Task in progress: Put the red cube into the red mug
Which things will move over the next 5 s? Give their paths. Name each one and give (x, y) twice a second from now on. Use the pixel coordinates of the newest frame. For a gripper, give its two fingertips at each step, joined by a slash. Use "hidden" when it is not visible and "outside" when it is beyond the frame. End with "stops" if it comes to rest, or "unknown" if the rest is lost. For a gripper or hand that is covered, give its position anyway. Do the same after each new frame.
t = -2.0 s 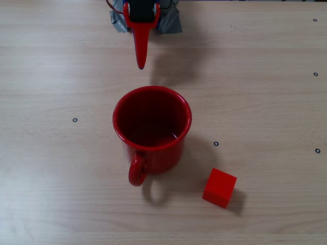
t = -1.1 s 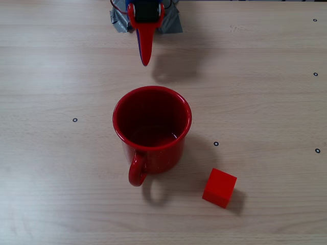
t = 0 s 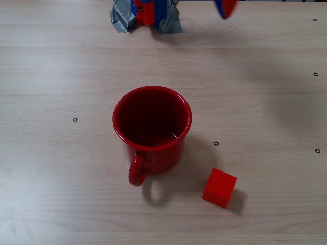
red cube: (220, 188) (220, 188) (220, 188) (220, 188) (220, 188) (220, 188) (222, 183) (228, 172) (228, 168) (241, 141) (254, 114)
red and blue gripper: (227, 17)/(224, 18) (239, 103)/(237, 102) (232, 153)/(231, 149) (227, 180)/(231, 153) (218, 195)/(228, 156) (213, 201)/(225, 162) (213, 198)/(222, 164) (218, 188)/(224, 164) (219, 185)/(224, 161) (235, 159)/(231, 138) (251, 134)/(239, 115)

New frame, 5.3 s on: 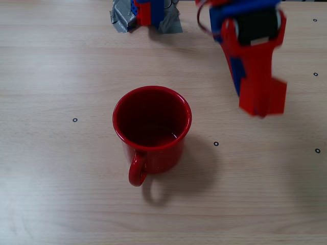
red cube: (263, 95) (228, 21) (189, 12) (174, 41) (168, 80) (161, 118) (156, 130) (151, 141) stops
red and blue gripper: (262, 117)/(244, 100) (233, 35)/(213, 29) (190, 26)/(177, 21) (170, 50)/(160, 44) (163, 78)/(154, 69) (155, 106)/(147, 95) (150, 93)/(145, 87) (145, 76)/(144, 76) outside outside (140, 68)/(140, 69)

